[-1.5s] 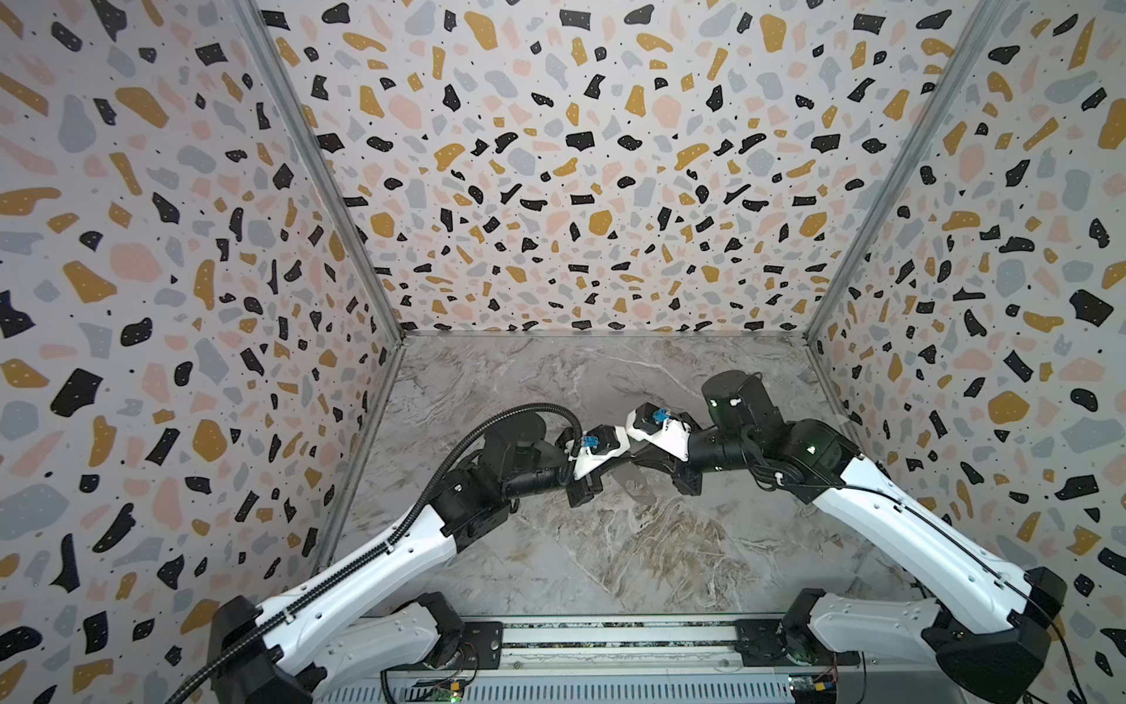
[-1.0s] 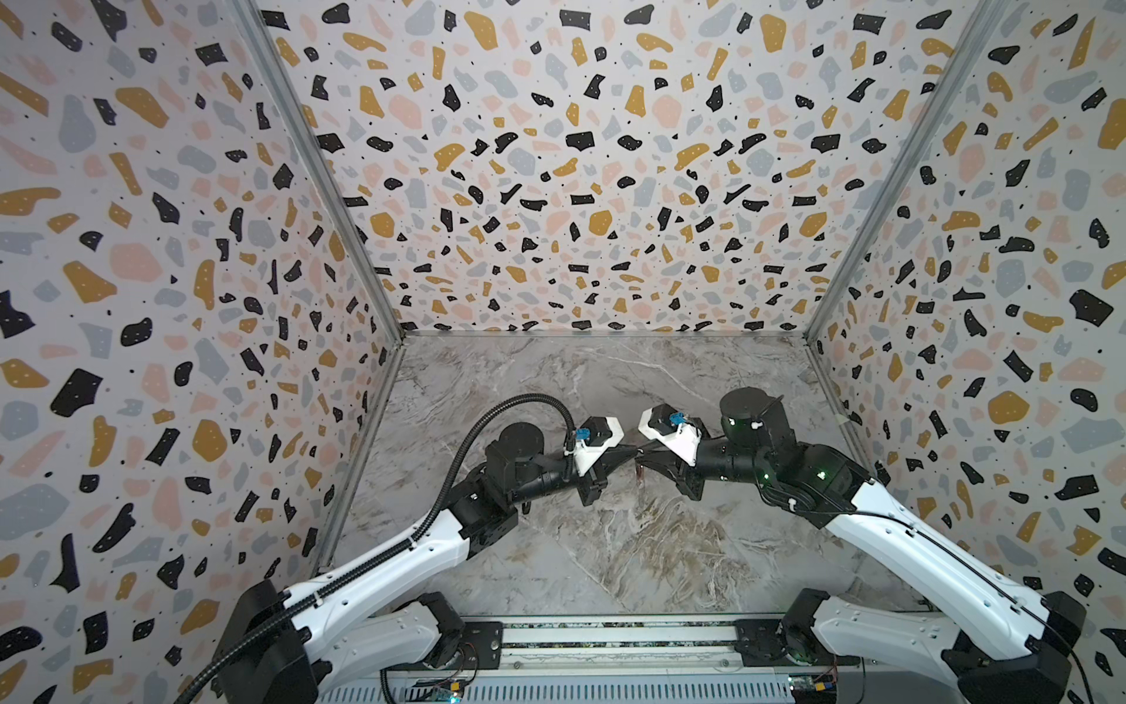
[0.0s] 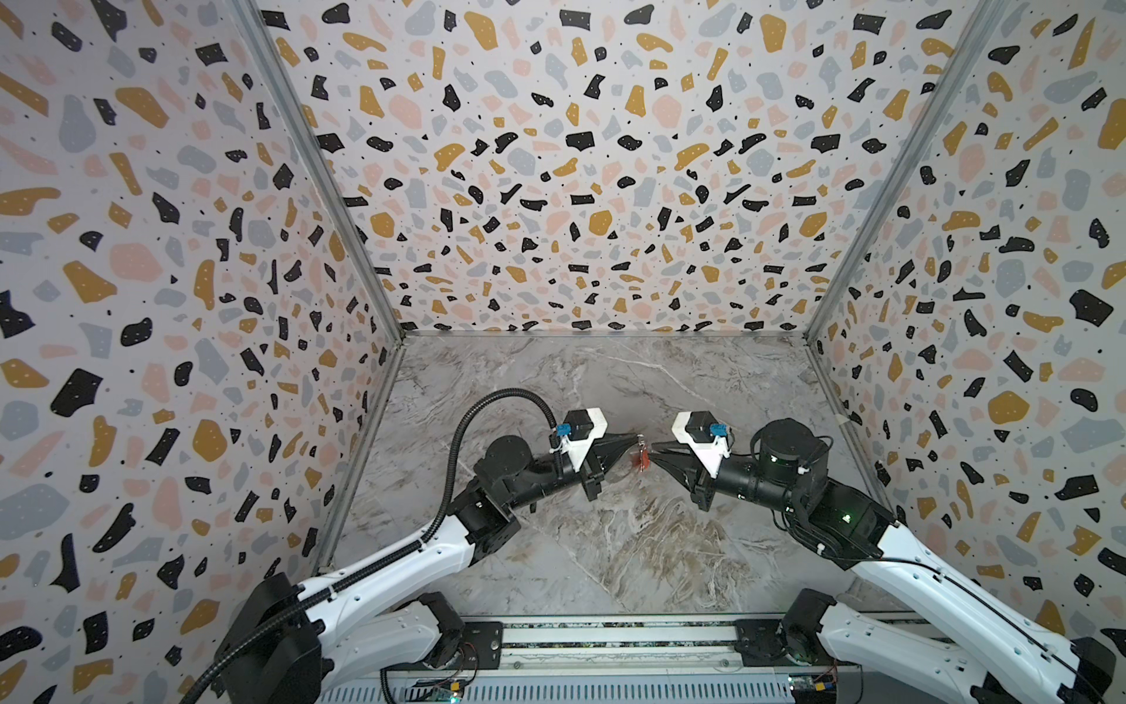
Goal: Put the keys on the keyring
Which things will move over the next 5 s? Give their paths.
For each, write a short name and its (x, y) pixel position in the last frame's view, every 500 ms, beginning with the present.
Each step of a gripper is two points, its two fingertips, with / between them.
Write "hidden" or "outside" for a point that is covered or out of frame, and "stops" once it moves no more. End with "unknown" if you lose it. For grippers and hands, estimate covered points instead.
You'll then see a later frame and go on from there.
red-headed key: (642, 458) (627, 454) (612, 451) (612, 458) (611, 458) (611, 455) (612, 453) (608, 455) stops
metal keyring with flat grey plate: (635, 456) (621, 453) (606, 449) stops
robot's left gripper: (636, 438)/(636, 439) (614, 436)/(614, 437) (601, 436)/(601, 436) (607, 441)/(607, 442) (607, 441)/(607, 441) stops
robot's right gripper: (648, 456)/(651, 449) (635, 451)/(639, 443) (625, 444)/(629, 438) (613, 436)/(616, 432) (613, 434)/(617, 430) (610, 432)/(614, 428) (609, 431)/(610, 430) (604, 431)/(604, 430) (600, 435)/(600, 435) (602, 436)/(602, 435) (609, 445)/(618, 431)

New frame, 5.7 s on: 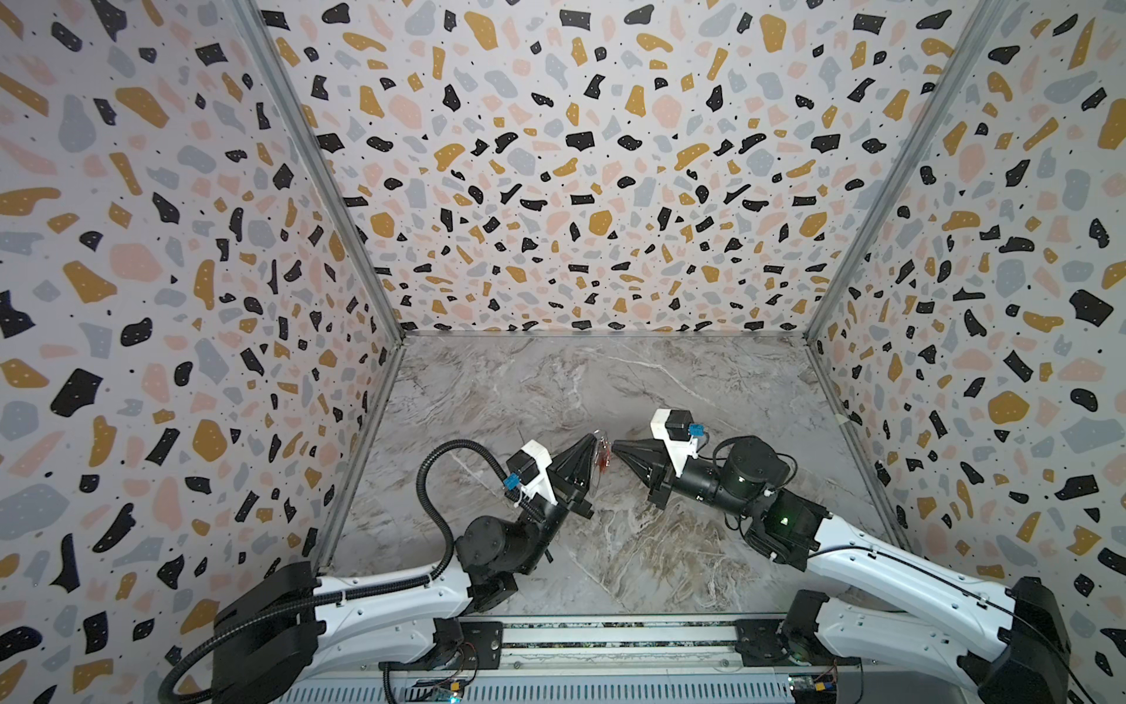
red-headed key: (603, 458) (606, 461) (609, 463) (609, 463) (611, 463) (609, 461) (612, 465) (617, 470) (622, 475) (621, 477) (614, 460)
metal keyring with flat grey plate: (598, 451) (600, 454) (602, 456) (603, 457) (603, 458) (603, 458) (606, 460) (608, 465) (610, 472) (609, 474) (608, 457)

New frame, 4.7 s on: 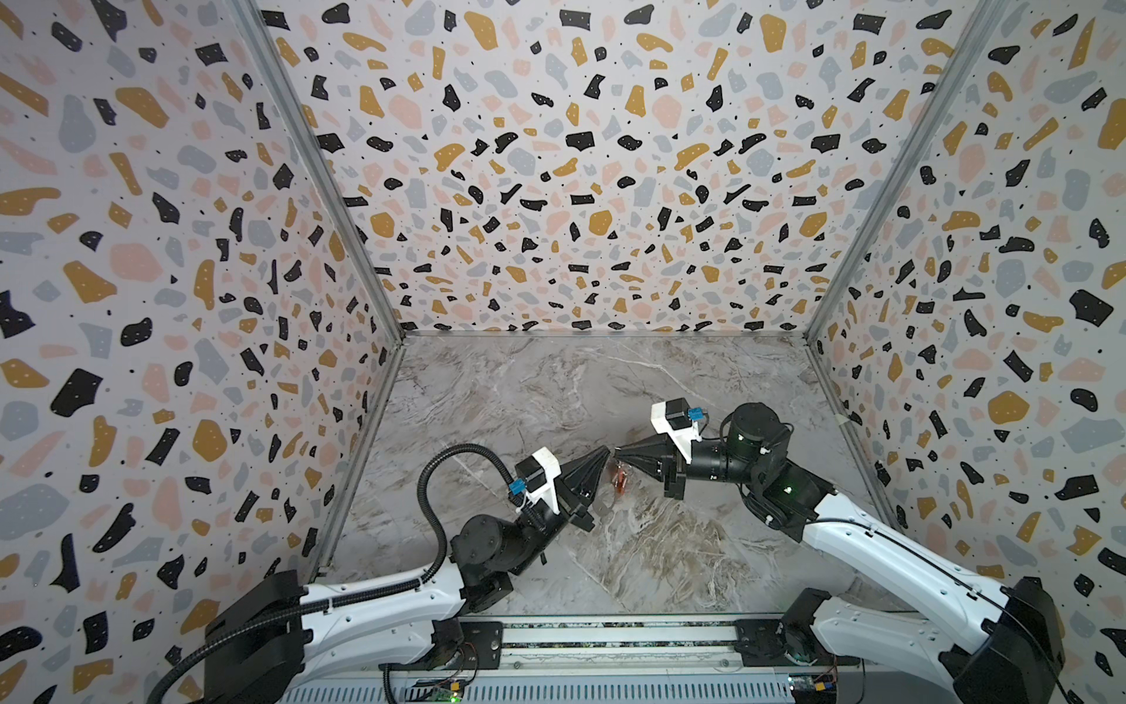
red-headed key: (619, 477) (611, 449) (630, 459) (631, 461) (629, 460) (626, 459) (620, 456) (618, 453) (618, 457) (619, 446) (628, 445)
metal keyring with flat grey plate: (609, 473) (607, 445) (613, 463) (612, 465) (611, 464) (609, 463) (602, 461) (599, 459) (598, 462) (600, 453) (611, 446)
robot's left gripper: (607, 451)/(607, 451) (580, 414)/(587, 418) (593, 423)/(599, 430) (620, 442)/(622, 449) (620, 452)/(620, 452) (617, 444)/(617, 445) (604, 432)/(604, 432) (606, 434)/(606, 435) (607, 435)/(607, 436) (607, 429)/(607, 429) (582, 428)/(587, 433)
robot's right gripper: (616, 453)/(616, 453) (606, 423)/(606, 423) (623, 437)/(623, 437) (623, 445)/(623, 444) (622, 449)/(622, 449) (622, 445)/(622, 438) (631, 441)/(635, 426) (619, 437)/(621, 424) (613, 438)/(614, 433) (613, 432)/(613, 432) (621, 424)/(622, 424)

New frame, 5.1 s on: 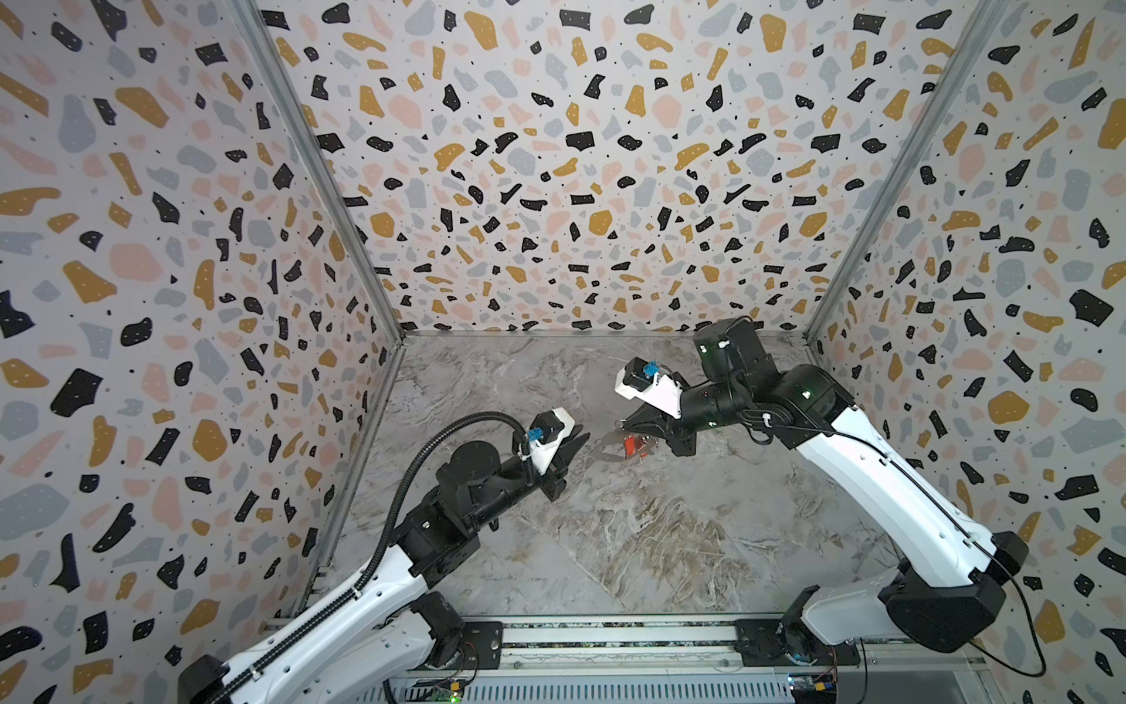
red-headed key: (630, 445) (632, 463) (629, 469) (628, 473) (635, 468) hidden hidden (600, 456) stops
metal keyring with flat grey plate: (614, 445) (617, 465) (617, 473) (619, 482) (625, 481) (618, 474) (609, 466) (598, 459) stops
robot's left gripper: (583, 430)/(588, 436) (600, 443)/(605, 451) (609, 448)/(614, 460) (617, 450)/(620, 457) (619, 448)/(619, 449) (603, 431)/(603, 431) stops
robot's right gripper: (624, 429)/(624, 428) (625, 448)/(625, 448) (622, 455)/(622, 455) (620, 457)/(620, 457) (623, 454)/(623, 452) (629, 452)/(635, 437) (614, 446)/(619, 434) (597, 453)/(598, 449) (599, 461)/(605, 442) (600, 467)/(605, 448) (595, 464)/(596, 459)

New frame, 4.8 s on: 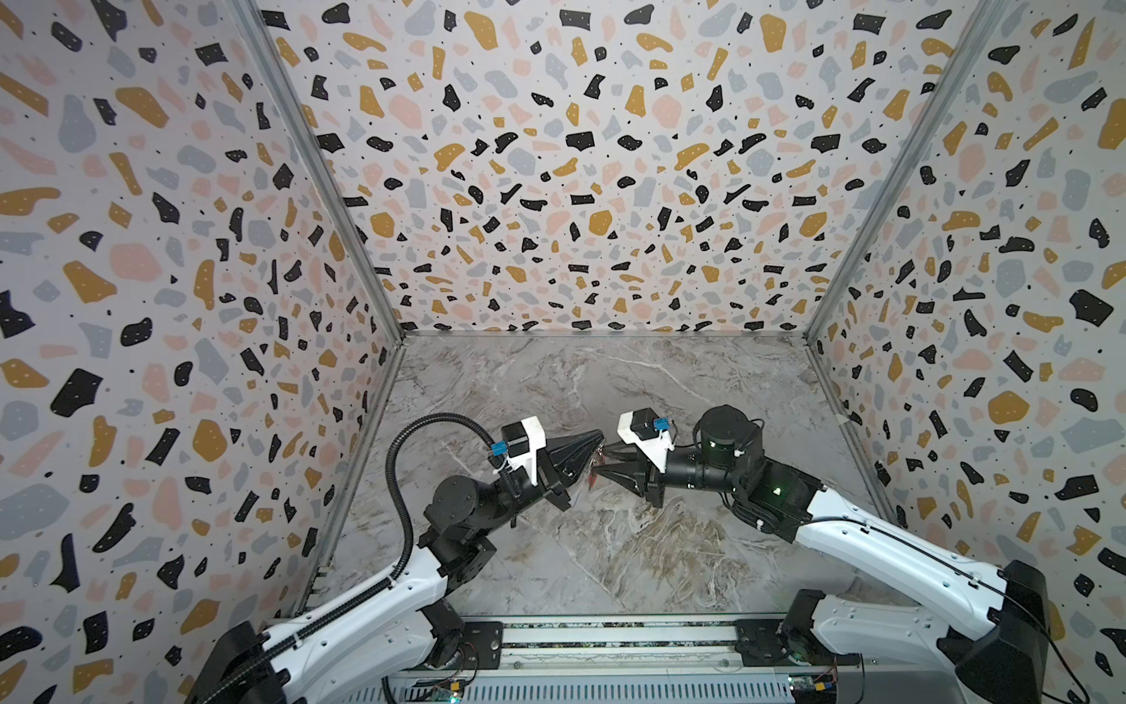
red-headed key: (602, 456) (609, 447) (612, 445) (621, 439) stops
metal keyring with flat grey plate: (596, 459) (598, 461) (598, 461) (605, 466) (614, 473) (616, 473) (617, 472) (617, 473) (613, 469) stops
robot's right gripper: (595, 469)/(599, 454) (596, 456)/(596, 455) (605, 453)/(606, 452) (615, 441)/(615, 440) stops

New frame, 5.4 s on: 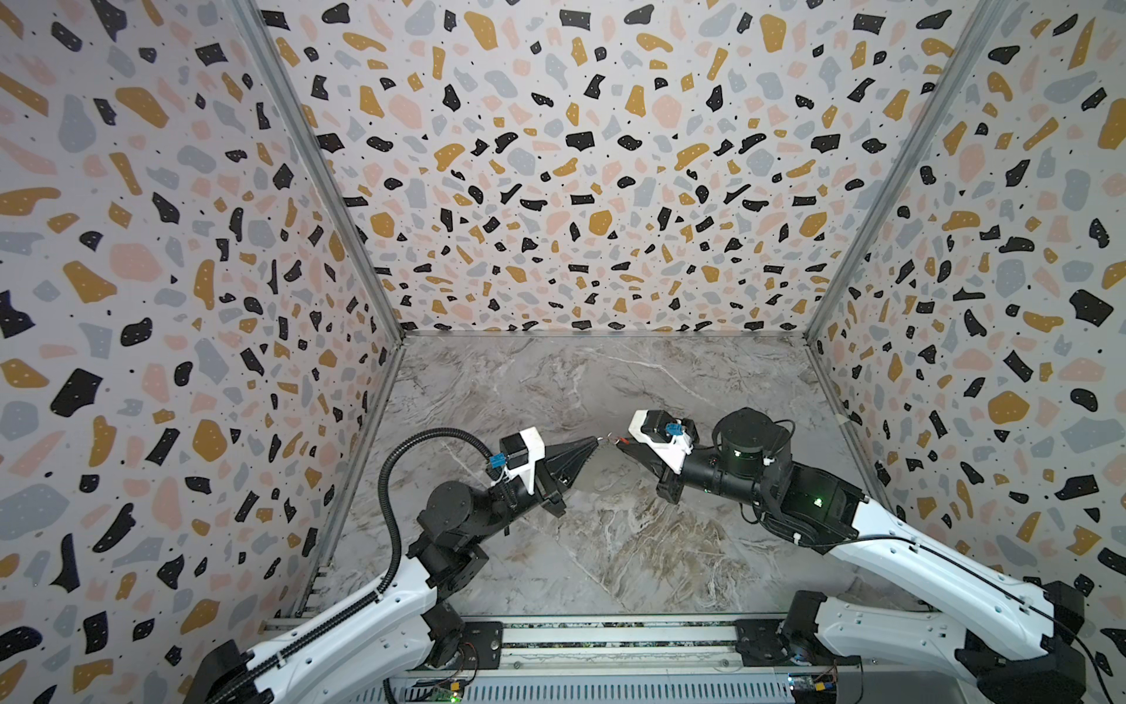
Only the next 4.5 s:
red-headed key: (623, 442) (621, 447) (632, 431) (637, 428) (635, 432) (635, 433) (635, 433) (638, 432) (649, 429) (647, 429)
metal keyring with flat grey plate: (605, 468) (611, 472) (617, 463) (626, 459) stops
robot's left gripper: (594, 440)/(595, 440) (600, 441)/(601, 441) (601, 442)/(601, 443) (597, 436)/(604, 446) (604, 424)/(615, 442) (619, 430)/(625, 443) stops
robot's right gripper: (620, 443)/(620, 442) (619, 451)/(619, 450) (629, 438)/(630, 437) (635, 432)/(636, 431) (634, 437)/(635, 436) (633, 441)/(633, 440) (634, 442)/(634, 441) (636, 437)/(636, 436) (648, 430)/(649, 429) (649, 431)/(650, 430)

